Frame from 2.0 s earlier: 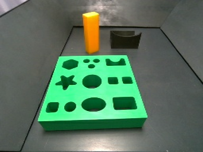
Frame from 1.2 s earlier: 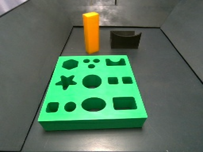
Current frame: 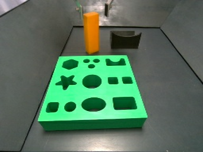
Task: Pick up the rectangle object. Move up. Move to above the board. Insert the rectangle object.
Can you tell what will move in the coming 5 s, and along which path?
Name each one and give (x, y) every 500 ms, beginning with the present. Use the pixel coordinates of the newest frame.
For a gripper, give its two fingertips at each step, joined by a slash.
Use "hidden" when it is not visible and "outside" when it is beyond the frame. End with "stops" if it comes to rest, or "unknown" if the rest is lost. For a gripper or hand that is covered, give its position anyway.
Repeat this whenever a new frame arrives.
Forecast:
orange rectangular block: (91, 33) (93, 32) (93, 32) (93, 31) (93, 22) (97, 11) (101, 3) (102, 1) (99, 3) (100, 6) (104, 13)
gripper: (106, 17)/(85, 20) (100, 25)/(91, 27) (100, 25)/(91, 26) (100, 23)/(91, 25) (100, 12)/(90, 14) outside outside outside outside outside outside

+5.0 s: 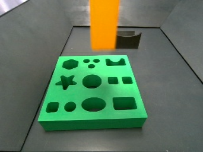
orange rectangular block: (104, 13) (121, 48) (124, 67) (125, 72) (126, 74) (127, 78) (125, 89) (124, 89) (123, 88) (122, 91) (123, 90)
green board with shaped holes: (93, 90) (93, 90) (93, 90) (93, 90) (92, 90) (92, 90) (91, 89) (93, 86) (92, 86) (89, 88) (90, 88)
gripper: outside (134, 40)/(113, 41) (135, 61)/(114, 61) (146, 65)/(124, 66) (144, 66)/(123, 67) (137, 71)/(116, 70) (135, 87)/(116, 86) (134, 87)/(116, 86) (133, 85)/(115, 85) (132, 85)/(114, 87) (133, 87)/(115, 88)

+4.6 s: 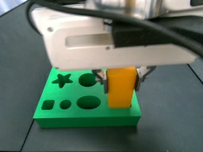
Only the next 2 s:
orange rectangular block: (121, 91) (124, 90) (126, 89) (125, 87) (124, 85)
green board with shaped holes: (89, 88) (91, 88) (93, 87) (92, 86) (91, 85)
gripper: (131, 88)/(112, 90) (134, 86)/(116, 88) (136, 86)/(117, 87) (140, 84)/(122, 84) (135, 82)/(117, 83)

